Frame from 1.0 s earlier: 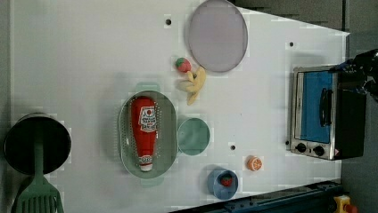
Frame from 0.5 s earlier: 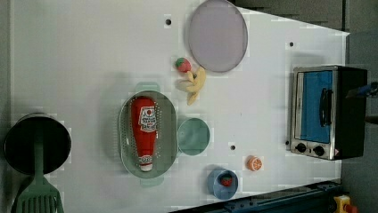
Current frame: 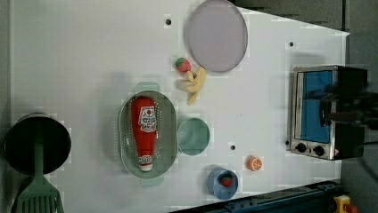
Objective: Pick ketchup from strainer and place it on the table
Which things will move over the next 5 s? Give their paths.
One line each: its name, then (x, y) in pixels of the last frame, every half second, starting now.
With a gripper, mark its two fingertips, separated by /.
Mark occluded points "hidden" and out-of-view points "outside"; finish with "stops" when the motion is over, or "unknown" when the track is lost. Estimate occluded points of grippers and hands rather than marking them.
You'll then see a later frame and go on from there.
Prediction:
red ketchup bottle: (144, 131) (144, 131) (144, 131) (144, 131) (144, 131) (145, 131) (145, 133) (162, 138) (208, 113) (264, 92) (310, 94)
black robot gripper: (306, 95)/(328, 117) (222, 122)/(233, 129) (164, 135)/(172, 138) (144, 141)/(155, 143) (138, 136)/(151, 137) (134, 121)/(150, 123) (135, 122)/(148, 123) (154, 125)/(165, 127) (200, 98)/(211, 100) (258, 75)/(268, 79) (310, 75)/(319, 83)

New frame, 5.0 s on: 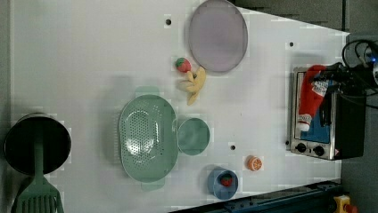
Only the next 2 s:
red ketchup bottle: (312, 96) (282, 108) (263, 112) (248, 112) (239, 112)
black robot gripper: (314, 76)/(322, 84) (280, 93)/(287, 99) (267, 96)/(277, 102) (262, 93)/(276, 100) (259, 92)/(275, 99)

